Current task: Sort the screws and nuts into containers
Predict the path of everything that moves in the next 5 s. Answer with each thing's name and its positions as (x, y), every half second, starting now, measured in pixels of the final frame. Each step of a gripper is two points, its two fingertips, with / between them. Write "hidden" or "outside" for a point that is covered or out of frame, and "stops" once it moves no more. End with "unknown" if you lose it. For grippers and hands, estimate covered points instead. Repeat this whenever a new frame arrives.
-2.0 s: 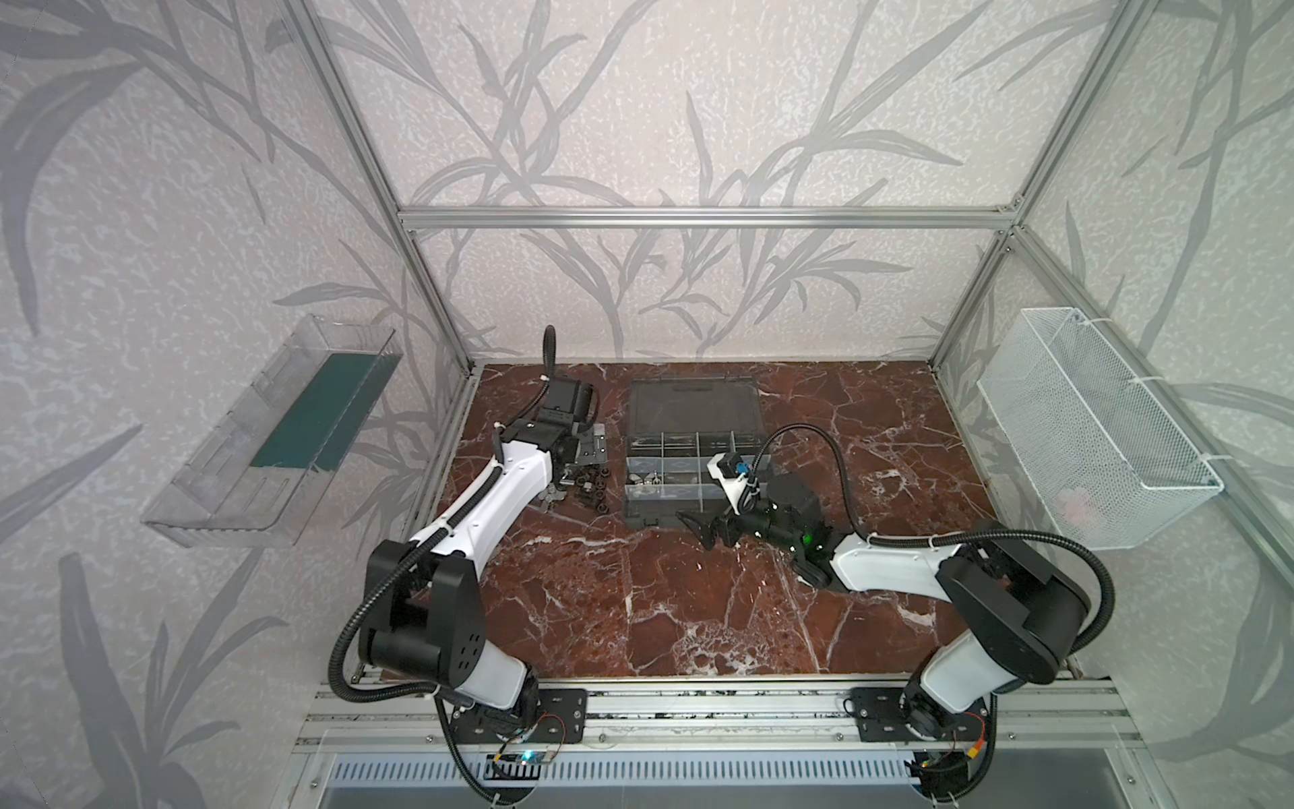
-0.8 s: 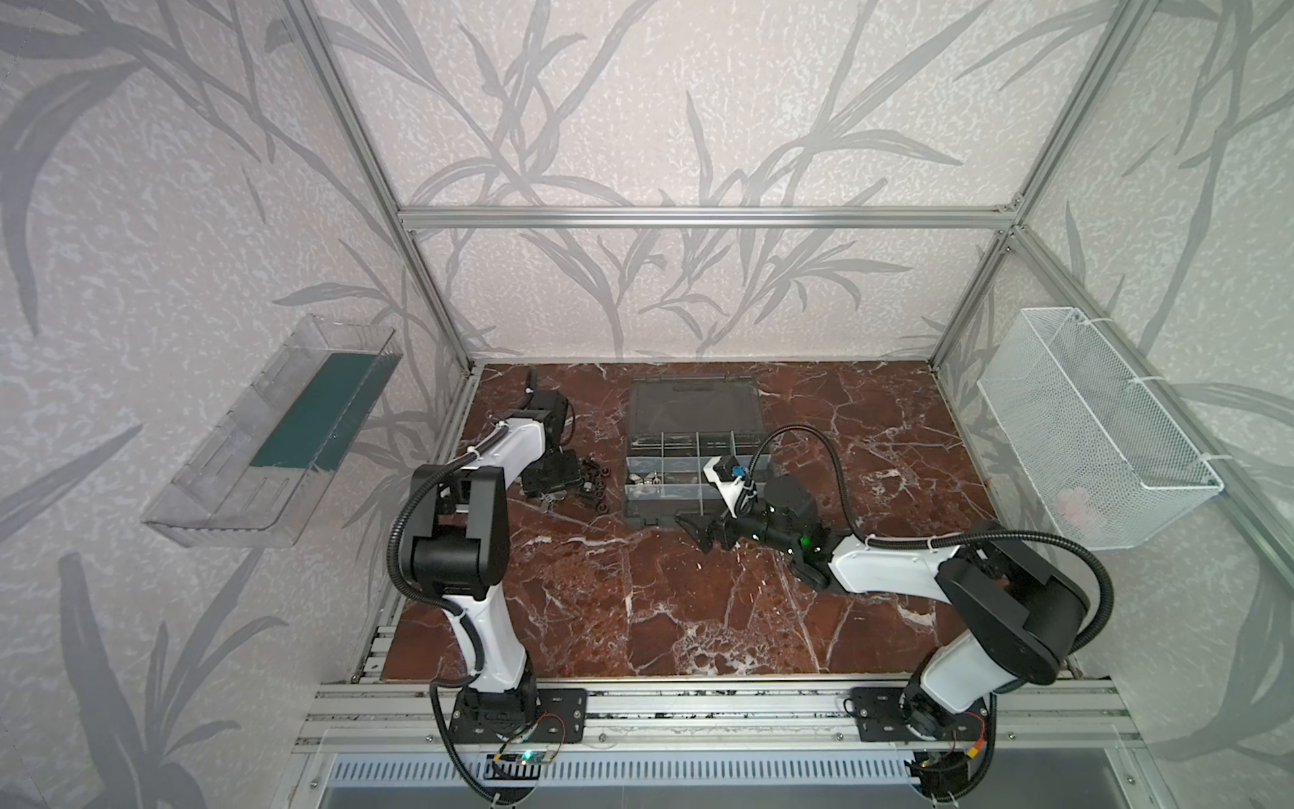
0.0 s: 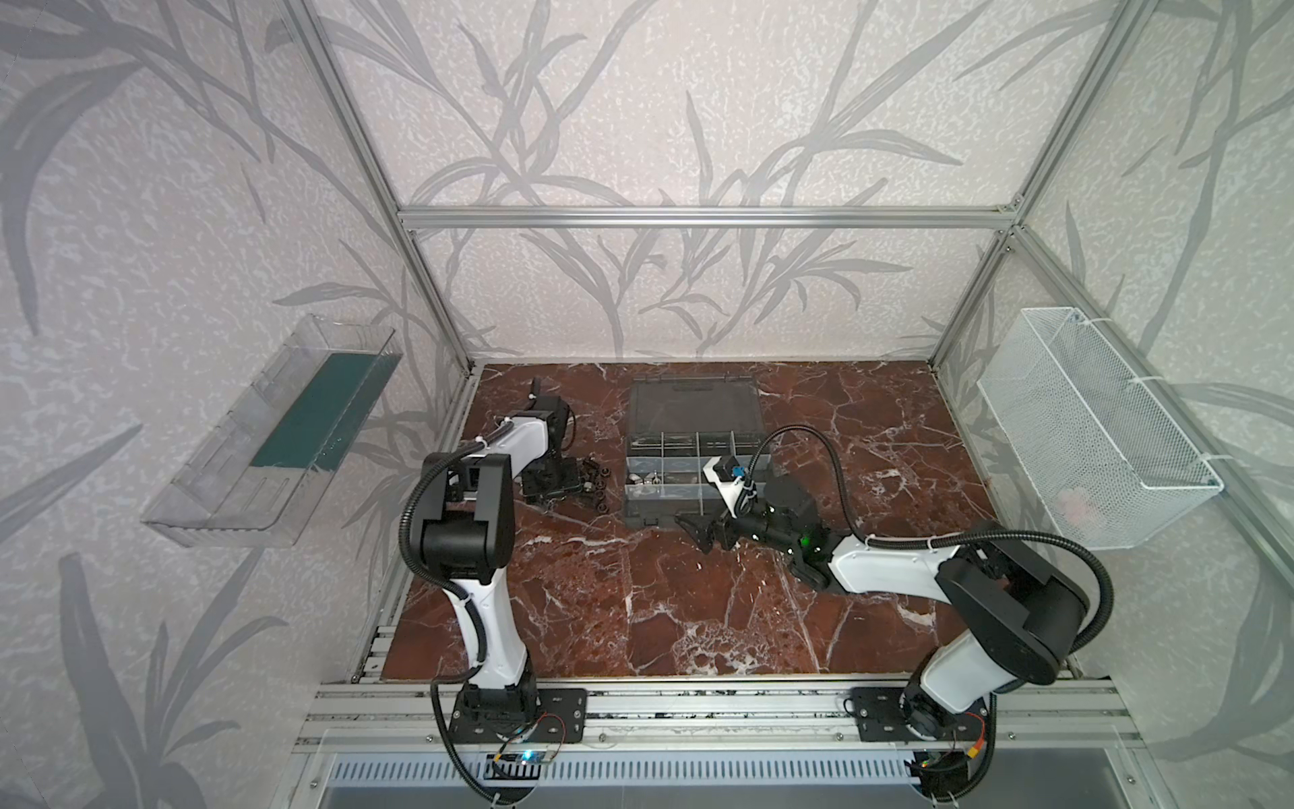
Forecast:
robot's left gripper: (546, 502)/(574, 497) (556, 503)/(583, 498) (569, 503)/(592, 498) (564, 500)/(579, 497) (570, 499)/(579, 498) (571, 499)/(576, 498) (578, 472)/(583, 471) (623, 454)/(627, 453) (643, 464)/(648, 464) (644, 476)/(652, 476) (638, 474)/(656, 474)

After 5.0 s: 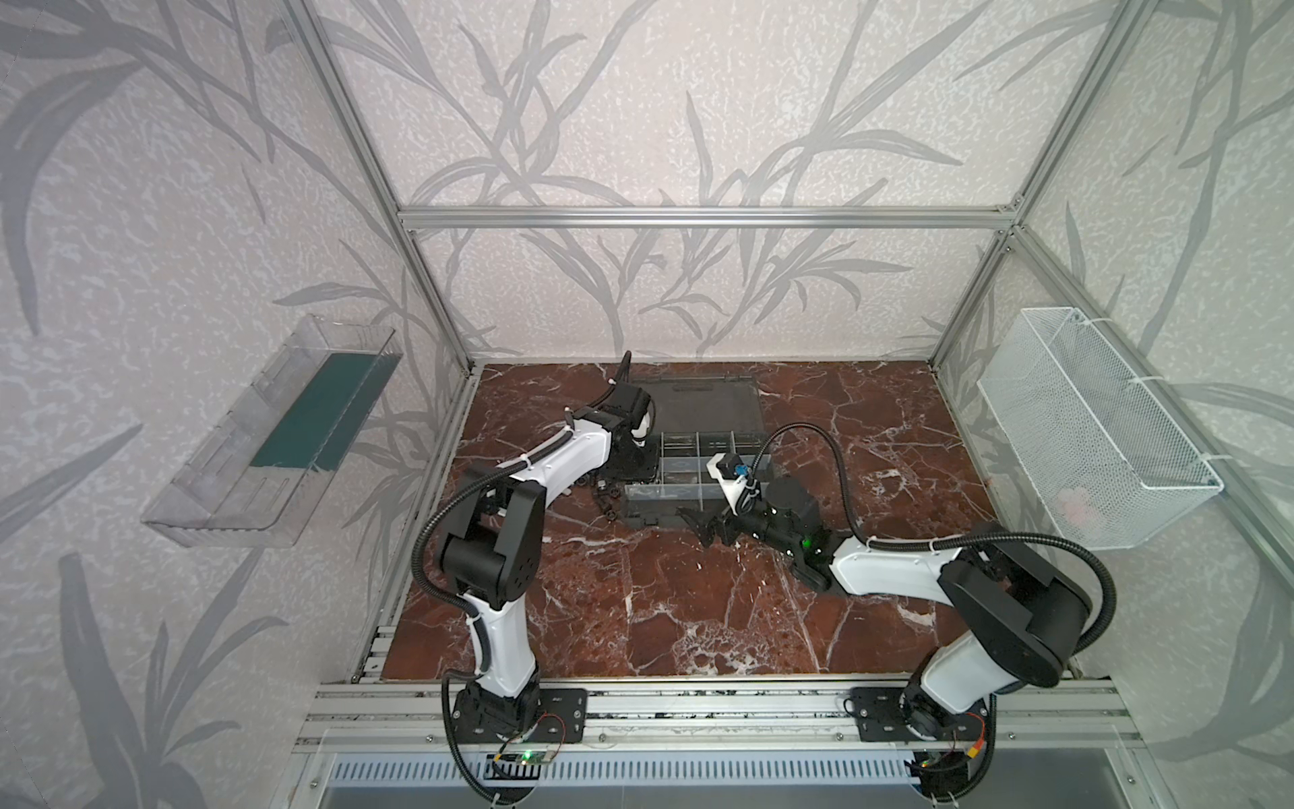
robot's left gripper: (638, 474)/(656, 474) (603, 447)/(641, 450) (560, 457)/(610, 457) (538, 493)/(583, 477) (531, 496)/(563, 481) (545, 496)/(566, 487) (561, 493)/(577, 488) (572, 496)/(590, 492) (580, 500)/(597, 497) (570, 489)/(588, 487) (573, 486)/(591, 484)

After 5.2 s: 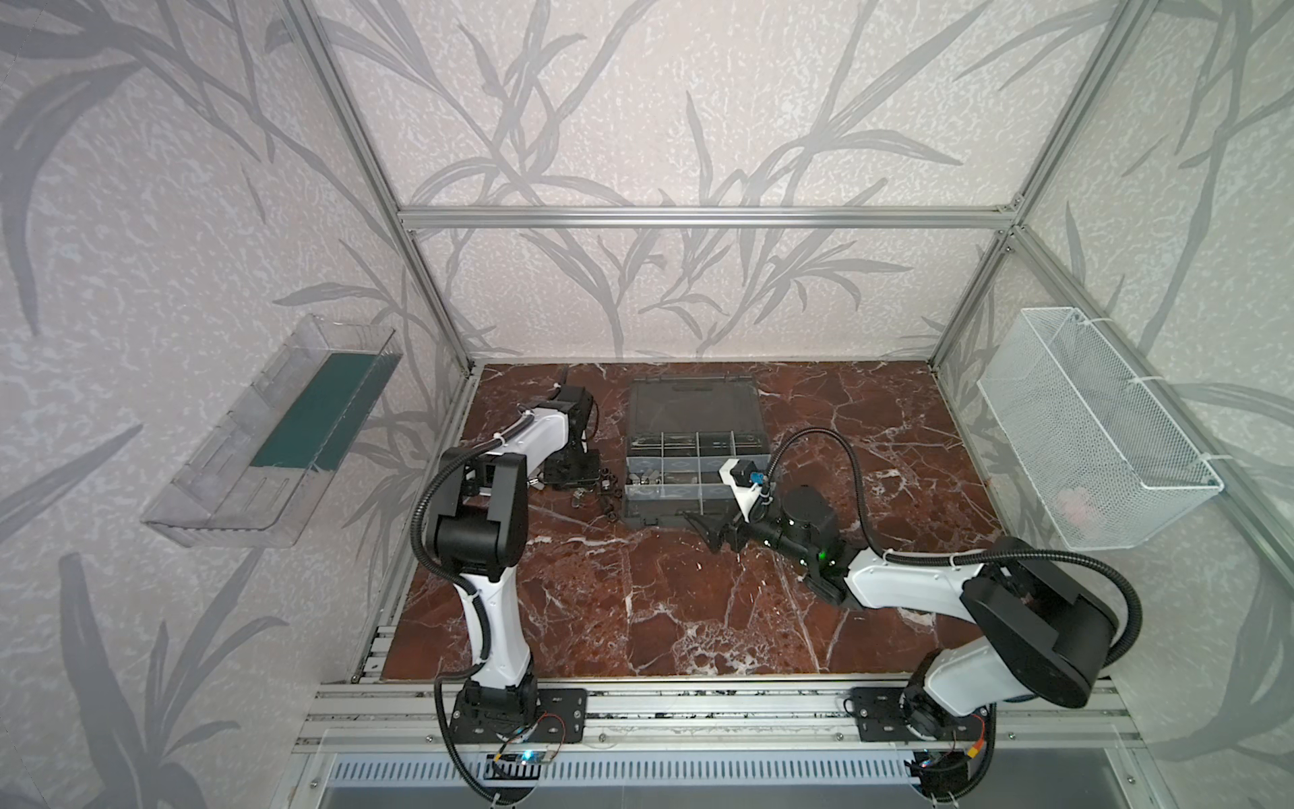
robot's left gripper: (574, 489)/(591, 488) (578, 493)/(593, 492) (576, 496)/(589, 497) (578, 496)/(584, 497) (586, 487)/(591, 487) (610, 469)/(614, 469) (634, 462)/(638, 462) (640, 472)/(645, 473) stops

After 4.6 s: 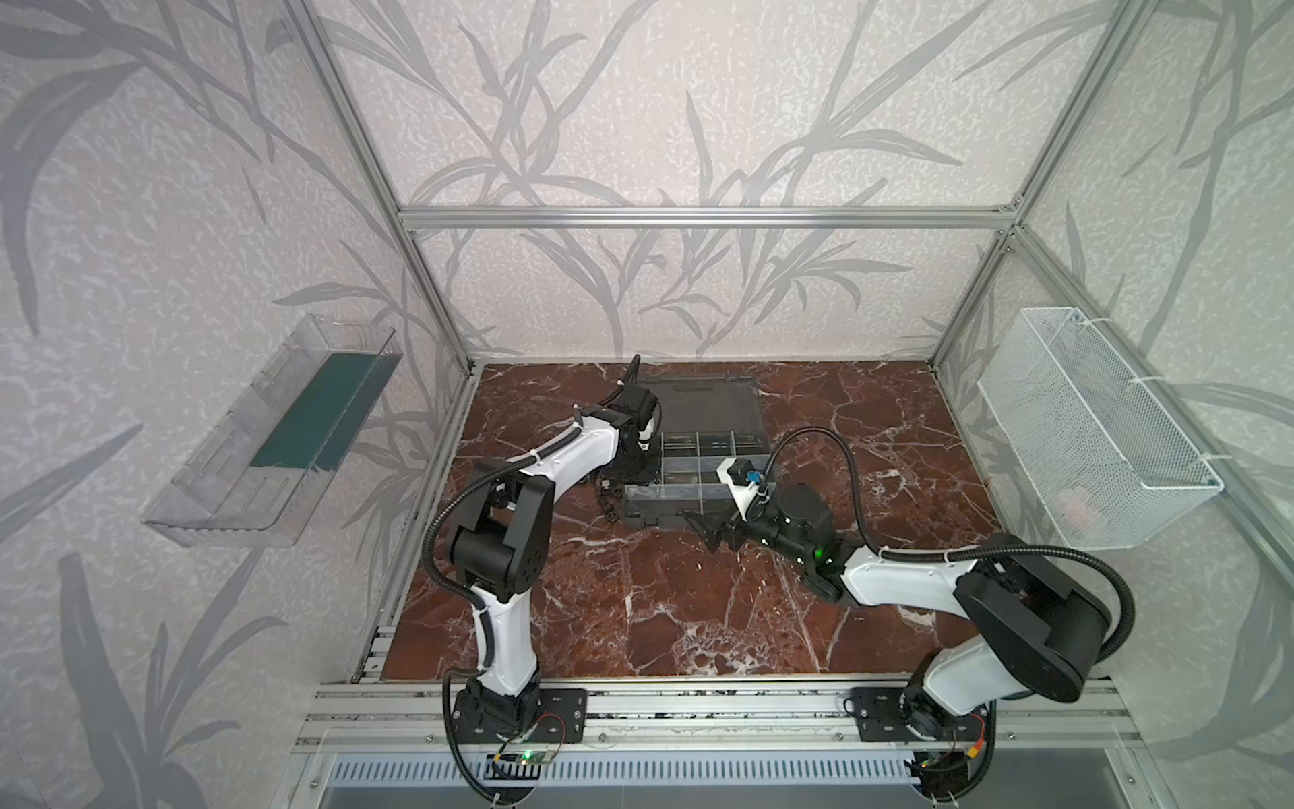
robot's left gripper: (642, 479)/(651, 480) (638, 477)/(650, 479) (593, 448)/(621, 449) (526, 481)/(558, 470) (513, 491)/(532, 480) (520, 491)/(531, 486) (522, 492)/(530, 488) (534, 487)/(539, 485) (582, 458)/(586, 457) (637, 449)/(641, 449) (634, 466)/(639, 467)

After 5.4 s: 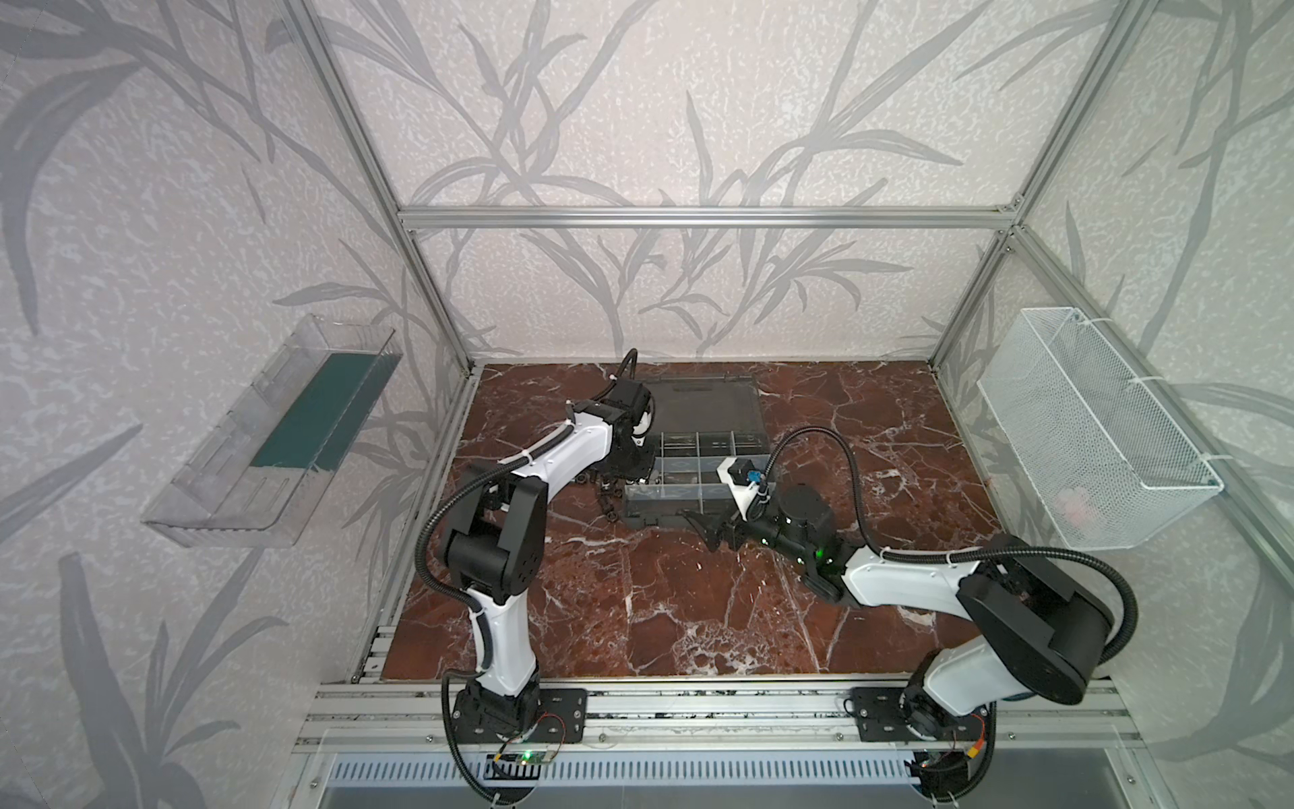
robot's left gripper: (637, 473)/(642, 474) (633, 475)/(644, 478) (627, 461)/(647, 466) (597, 447)/(627, 451) (541, 467)/(572, 460) (520, 478)/(545, 469) (520, 483)/(539, 472) (524, 480)/(538, 472) (528, 480)/(535, 476) (532, 476)/(537, 474) (552, 455)/(556, 454)

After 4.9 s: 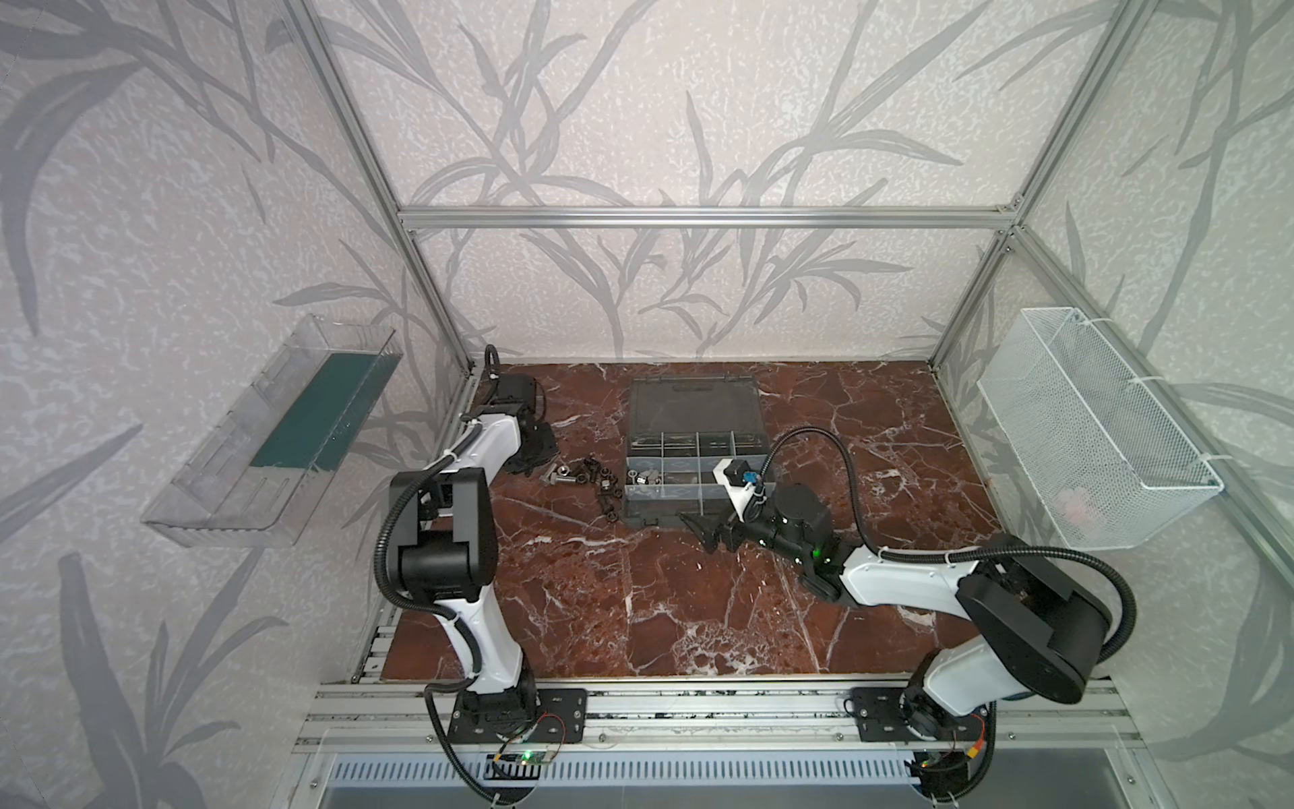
robot's left gripper: (539, 459)/(543, 457) (591, 441)/(596, 440) (584, 449)/(599, 446) (577, 445)/(594, 441) (578, 450)/(596, 447) (579, 435)/(595, 432) (576, 442)/(591, 441) stops

